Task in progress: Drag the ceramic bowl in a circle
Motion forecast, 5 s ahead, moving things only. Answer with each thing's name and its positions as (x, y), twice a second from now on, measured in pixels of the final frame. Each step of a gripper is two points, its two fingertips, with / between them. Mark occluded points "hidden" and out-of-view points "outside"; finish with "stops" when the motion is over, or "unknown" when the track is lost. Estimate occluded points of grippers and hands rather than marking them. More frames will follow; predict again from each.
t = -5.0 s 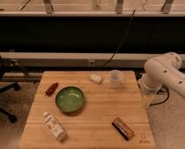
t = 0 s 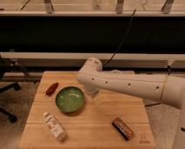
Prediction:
robot's right gripper: (97, 106)/(86, 90) (92, 107)/(79, 92) (88, 107)/(75, 93) (87, 107)/(74, 94) (87, 106)/(73, 94) (87, 105)/(73, 94) (86, 105)/(73, 94) (87, 105)/(73, 94) (88, 105)/(75, 94) (87, 105)/(76, 95) (88, 105)/(77, 95)

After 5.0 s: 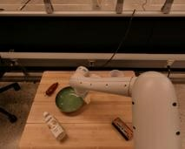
green ceramic bowl: (70, 99) (71, 99) (73, 99) (74, 99) (76, 98) (77, 98) (79, 98) (80, 98) (82, 98) (82, 99) (81, 104)
robot's right gripper: (88, 105)/(77, 95) (86, 103)/(82, 99) (91, 102)/(88, 99) (91, 104)/(88, 101) (91, 106)/(87, 102) (92, 107)/(88, 104) (93, 108)/(89, 105) (93, 109)/(89, 105) (93, 109)/(89, 106) (93, 110)/(89, 107) (92, 116)/(87, 113)

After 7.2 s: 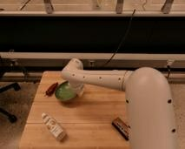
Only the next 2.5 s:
green ceramic bowl: (67, 91) (75, 93) (83, 97) (82, 103) (73, 109) (62, 109)
robot's right gripper: (81, 98)/(76, 96) (90, 98)/(86, 95) (94, 108)/(90, 105) (96, 116)/(91, 112) (88, 120)/(82, 117) (76, 116)/(71, 114)

